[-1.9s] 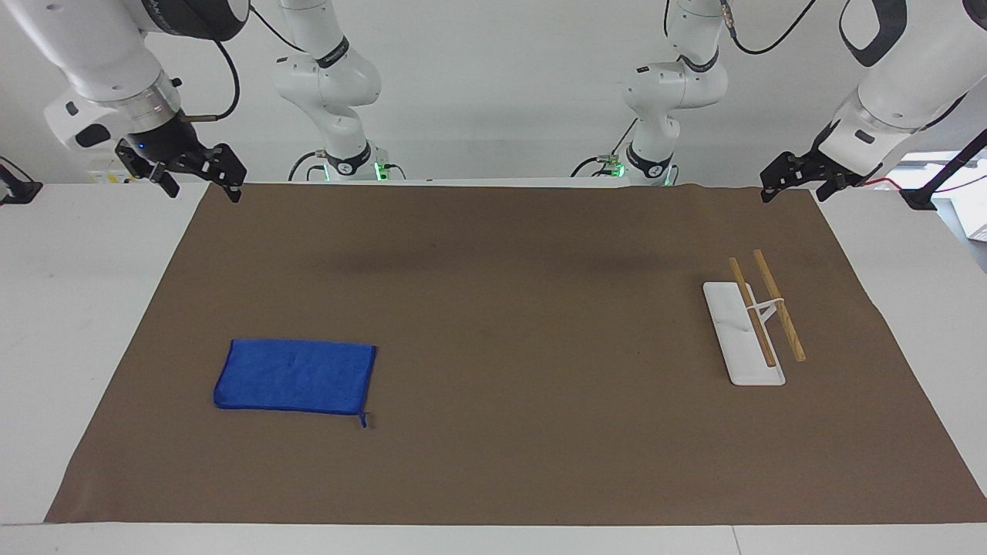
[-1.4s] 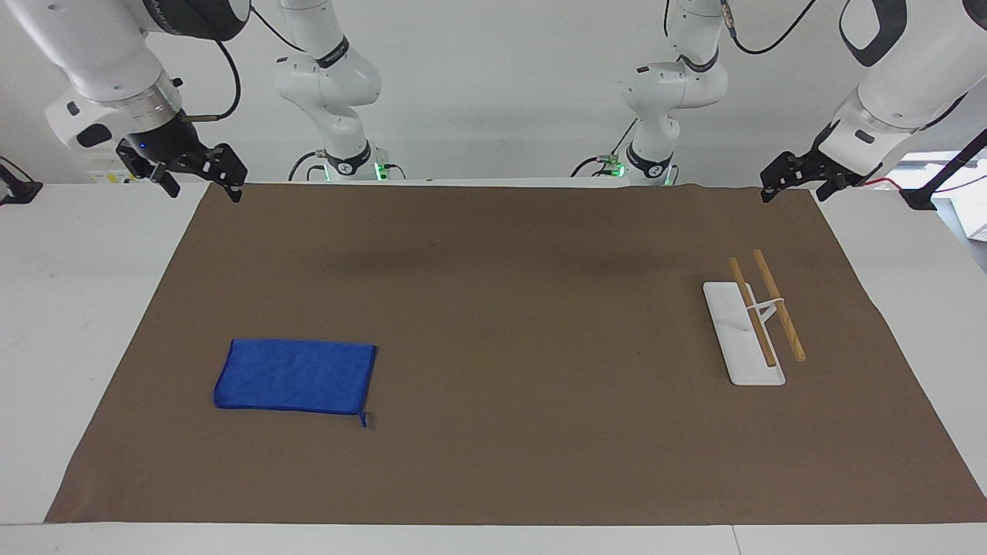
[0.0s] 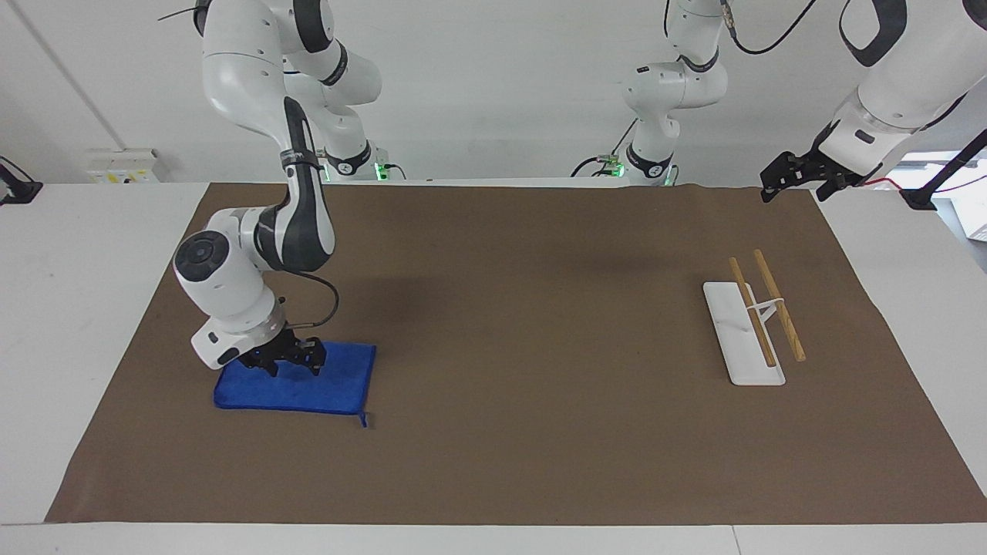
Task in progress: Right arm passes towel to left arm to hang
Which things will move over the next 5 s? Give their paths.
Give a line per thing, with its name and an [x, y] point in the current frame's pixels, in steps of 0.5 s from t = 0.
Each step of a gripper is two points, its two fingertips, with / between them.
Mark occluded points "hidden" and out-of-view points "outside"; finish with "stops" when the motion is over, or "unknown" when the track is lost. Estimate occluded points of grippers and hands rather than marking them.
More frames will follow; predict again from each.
blue towel: [296, 376] [296, 376] [297, 376] [314, 368] [399, 334] [493, 300] [525, 291] [557, 282] [568, 285] stops
robot's left gripper: [768, 198]/[819, 196] [768, 198]/[819, 196] [768, 198]/[819, 196] [768, 198]/[819, 196] [766, 197]/[817, 196] [700, 208]/[749, 197] [700, 208]/[749, 197] [678, 216]/[723, 201] [652, 226]/[690, 205] [615, 252]/[641, 226] [599, 301]/[613, 269]
robot's right gripper: [276, 373]/[316, 372] [278, 373]/[315, 371] [291, 372]/[309, 371] [298, 363]/[300, 363] [387, 322]/[388, 322] [528, 278]/[530, 279] [561, 267]/[562, 268] stops

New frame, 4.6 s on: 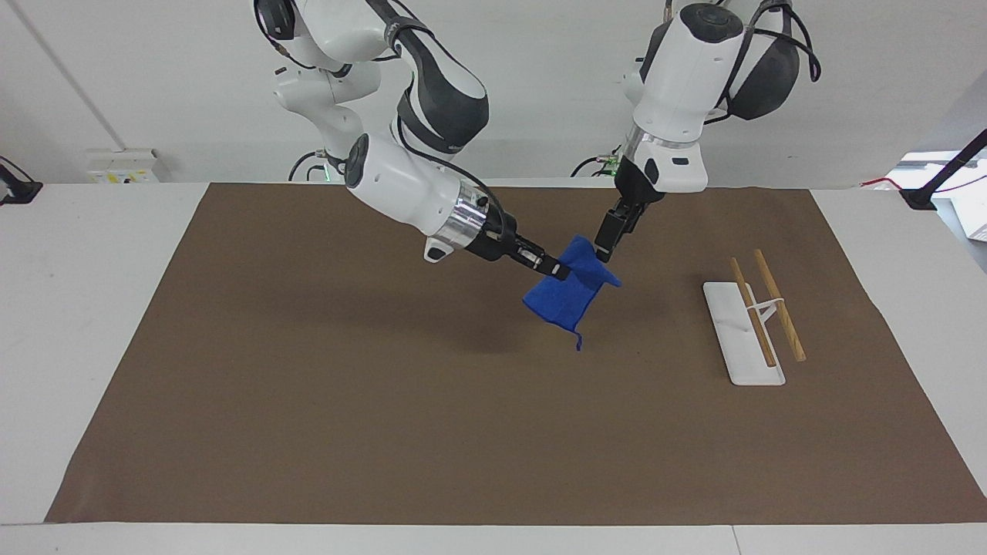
blue towel: [571, 285] [569, 285] [567, 285] [564, 285] [564, 285] [561, 286] [575, 289] [618, 299] [687, 302] [753, 303] [781, 318]
robot's left gripper: [604, 259]/[626, 232] [601, 309]/[613, 277] [610, 316]/[619, 283] [598, 307]/[606, 284] [596, 301]/[602, 284] [585, 293]/[592, 278] [594, 288]/[595, 287] [650, 295]/[650, 293] [728, 267]/[728, 265] [833, 295]/[833, 293] [866, 294]/[866, 292]
robot's right gripper: [565, 273]/[566, 274] [565, 273]/[566, 274] [565, 273]/[566, 274] [565, 273]/[566, 274] [565, 273]/[566, 274] [565, 273]/[566, 274] [565, 273]/[566, 274] [543, 277]/[562, 284] [398, 322]/[445, 324] [285, 277]/[341, 283] [171, 208]/[235, 215]

